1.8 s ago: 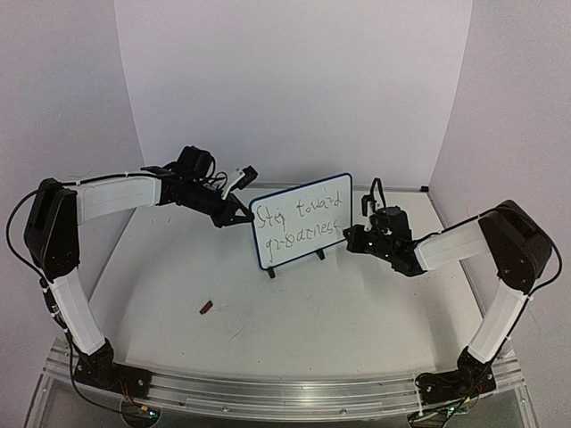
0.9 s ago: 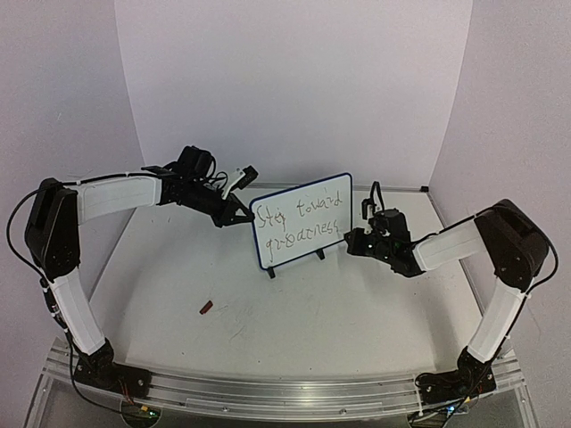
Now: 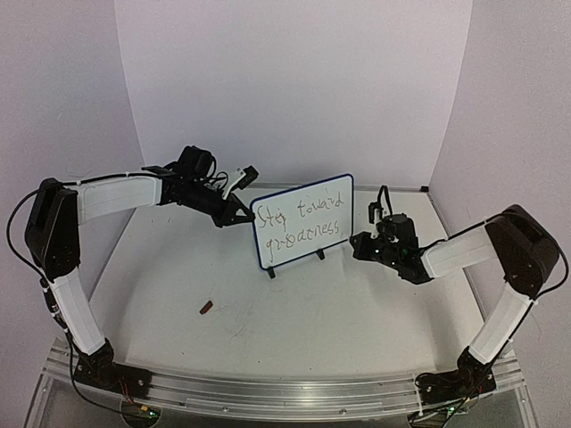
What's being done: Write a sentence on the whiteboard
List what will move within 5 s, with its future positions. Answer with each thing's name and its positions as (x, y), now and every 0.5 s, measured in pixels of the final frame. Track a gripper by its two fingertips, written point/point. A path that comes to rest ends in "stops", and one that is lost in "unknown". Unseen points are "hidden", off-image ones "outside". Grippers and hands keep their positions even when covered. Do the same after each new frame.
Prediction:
blue-framed whiteboard: (304, 221) (304, 221) (304, 221) (304, 221) (304, 221) (303, 220) (304, 221) (300, 221) (293, 222) (288, 224) (288, 224)
white marker: (352, 240) (351, 237) (351, 237) (351, 237) (350, 237) (350, 237) (354, 237) (381, 221) (387, 224) (390, 222) (393, 220)
left gripper: (254, 218)/(252, 215) (254, 218)/(252, 215) (254, 218)/(252, 215) (254, 218)/(252, 215) (254, 218)/(252, 215) (254, 218)/(252, 215) (254, 218)/(252, 215) (249, 218)/(247, 214) (240, 221)/(238, 217) (236, 222)/(234, 217) (227, 229)/(228, 222)
right gripper: (349, 241)/(351, 237) (349, 238)/(351, 235) (349, 238)/(351, 235) (349, 238)/(351, 235) (348, 239)/(350, 235) (348, 239)/(350, 235) (352, 238)/(353, 234) (378, 222)/(380, 218) (385, 225)/(387, 221) (388, 223)/(390, 219) (391, 221)/(393, 217)

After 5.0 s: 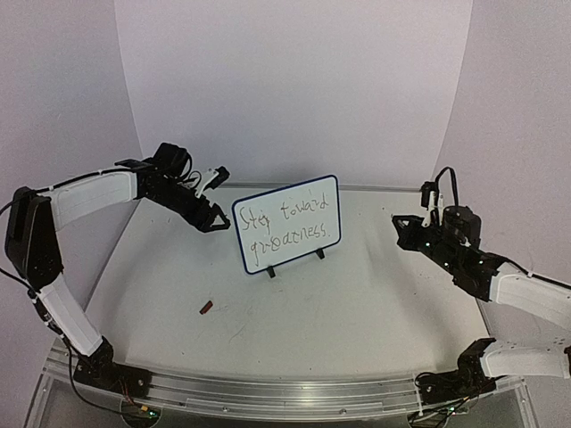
white marker: (393, 219) (393, 226) (377, 242) (376, 250) (375, 252) (375, 253) stops
left gripper: (228, 226)/(228, 220) (214, 258)/(216, 252) (211, 304)/(214, 298) (216, 313)/(216, 305) (235, 315)/(236, 308) (258, 317)/(260, 312) (246, 307)/(248, 301) (233, 307)/(235, 302) (233, 316)/(235, 311) (225, 319)/(230, 314) (225, 321)/(229, 316)
right gripper: (392, 220)/(393, 217) (389, 227)/(391, 223) (373, 242)/(374, 239) (372, 251)/(374, 248) (372, 253)/(373, 250) (371, 254)/(373, 250) stops

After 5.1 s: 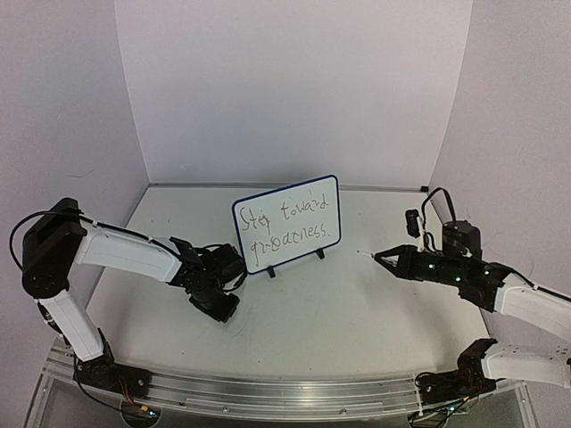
white marker: (377, 257) (357, 269) (348, 286) (336, 299) (330, 302) (326, 306) (324, 308) (322, 310) (319, 312) (317, 314) (316, 316)
red marker cap: hidden hidden (282, 311) (292, 320) (293, 322) (293, 322) (293, 323) (294, 323) stops
left gripper: (225, 321)/(229, 317) (243, 325)/(245, 320) (278, 318)/(275, 313) (287, 327)/(284, 321) (287, 329)/(285, 324) (287, 329)/(285, 324) (288, 330)/(286, 324) stops
right gripper: (374, 258)/(375, 254) (354, 270)/(354, 266) (347, 289)/(345, 284) (335, 301)/(333, 298) (330, 305)/(327, 301) (327, 309)/(324, 305) (325, 310)/(323, 306) (322, 312)/(319, 308) (317, 316)/(314, 311) (314, 318)/(311, 313) (312, 320)/(310, 316)

